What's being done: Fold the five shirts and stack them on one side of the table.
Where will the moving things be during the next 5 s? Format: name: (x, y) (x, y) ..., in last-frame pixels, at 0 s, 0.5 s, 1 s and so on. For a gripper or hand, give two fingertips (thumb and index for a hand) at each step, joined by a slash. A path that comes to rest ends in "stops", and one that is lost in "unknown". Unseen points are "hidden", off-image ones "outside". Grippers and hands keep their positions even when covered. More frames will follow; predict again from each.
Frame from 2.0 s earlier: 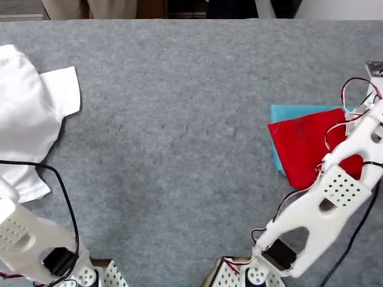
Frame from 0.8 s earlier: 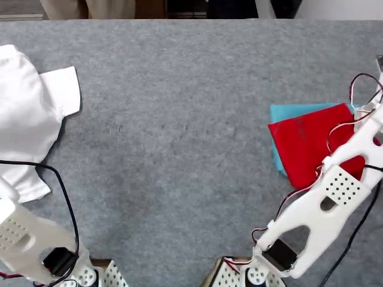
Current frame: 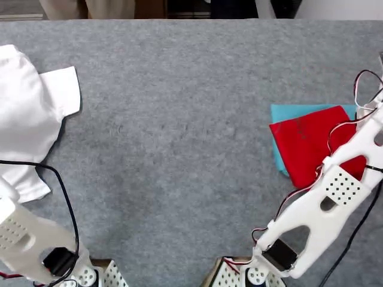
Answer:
right gripper: (360, 121)/(372, 123) (355, 126)/(364, 127) (358, 122)/(367, 123) (353, 115)/(361, 116) (353, 109)/(363, 110) (364, 116)/(377, 118) outside outside outside outside outside
human hand: outside outside outside outside (203, 2)/(220, 5) (223, 10)/(220, 26) outside outside outside outside outside

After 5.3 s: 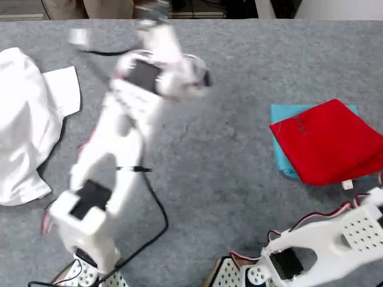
red folded shirt: (327, 142) (327, 142) (327, 142) (327, 142) (327, 142) (327, 142) (328, 141) (329, 137) (324, 131) stops
left gripper: (183, 81)/(208, 79) (214, 98)/(236, 96) (245, 115)/(264, 113) (269, 129)/(286, 126) (269, 128)/(285, 125) (273, 131)/(289, 128) (277, 128)/(290, 126) (280, 119)/(289, 119) (271, 110)/(277, 108) (266, 111)/(276, 109) (244, 103)/(260, 101)

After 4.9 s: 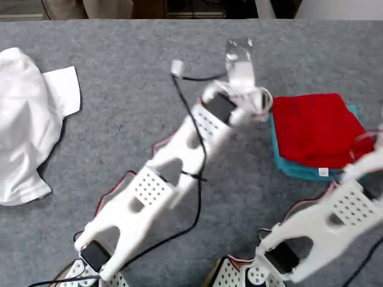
red folded shirt: (324, 132) (328, 137) (332, 143) (332, 145) stops
white shirt: (28, 123) (28, 123) (28, 123) (28, 123) (28, 123) (28, 123) (28, 123) (28, 123) (28, 123) (23, 117) (49, 105)
left gripper: (251, 106)/(267, 105) (213, 90)/(230, 87) (174, 74)/(193, 70) (109, 62)/(131, 57) (27, 54)/(51, 47) outside outside outside outside outside outside
right gripper: outside outside (354, 121)/(363, 122) (340, 122)/(351, 122) (318, 122)/(331, 121) (322, 125)/(335, 124) (325, 128)/(339, 127) (327, 130)/(341, 129) (327, 130)/(341, 129) (314, 121)/(329, 121) (312, 120)/(327, 120)

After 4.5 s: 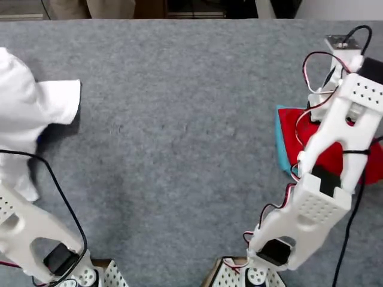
white shirt: (23, 117) (49, 105) (97, 99) (175, 115) (175, 121) (171, 122) (166, 122) (153, 116) (169, 117) (171, 116) (172, 115)
left gripper: outside outside (72, 45)/(79, 44) (138, 69)/(151, 68) (88, 105)/(110, 102) (27, 141)/(49, 137) (29, 185)/(53, 183) (90, 173)/(120, 172) (129, 171)/(150, 175) (138, 170)/(148, 170) (147, 169)/(146, 164)
right gripper: (314, 121)/(329, 121) (312, 120)/(327, 120) (311, 119)/(326, 120) (288, 115)/(306, 114) (228, 124)/(243, 113) (185, 144)/(194, 127) (181, 142)/(191, 132) (183, 135)/(190, 129) (218, 118)/(227, 114) (225, 114)/(235, 111) (231, 111)/(243, 108)

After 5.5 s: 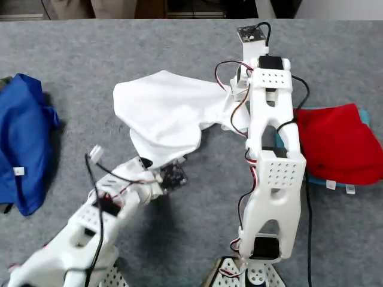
white shirt: (174, 114) (174, 113) (172, 113) (161, 115) (150, 118) (139, 120) (133, 119) (125, 118) (122, 116) (124, 116) (126, 115)
left gripper: (157, 167)/(144, 159) (154, 165)/(145, 158) (146, 161)/(140, 156) (110, 151)/(109, 148) (75, 142)/(78, 141) (45, 135)/(50, 136) (34, 140)/(40, 139) (39, 149)/(44, 149) (41, 156)/(46, 154) (39, 156)/(44, 155) (37, 157)/(42, 155)
right gripper: (238, 108)/(250, 105) (238, 108)/(250, 105) (237, 108)/(250, 105) (235, 109)/(250, 104) (233, 111)/(250, 103) (225, 117)/(242, 106) (197, 133)/(206, 120) (183, 114)/(192, 106) (176, 106)/(185, 100) (184, 114)/(192, 107) (191, 123)/(199, 113)

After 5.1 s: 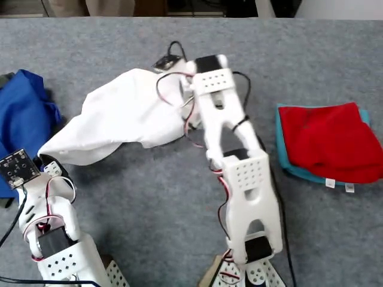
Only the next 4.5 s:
white shirt: (126, 115) (129, 117) (131, 118) (144, 137) (140, 136) (132, 129) stops
left gripper: (36, 157)/(42, 155) (36, 157)/(42, 155) (36, 157)/(42, 155) (41, 155)/(48, 153) (44, 144)/(50, 143) (40, 138)/(46, 137) (41, 143)/(47, 141) stops
right gripper: (193, 124)/(200, 115) (199, 129)/(206, 120) (206, 134)/(212, 126) (226, 170)/(233, 163) (216, 161)/(223, 153) (196, 126)/(204, 120) (203, 110)/(214, 102) (219, 121)/(226, 108) (220, 133)/(223, 115) (215, 138)/(215, 117)

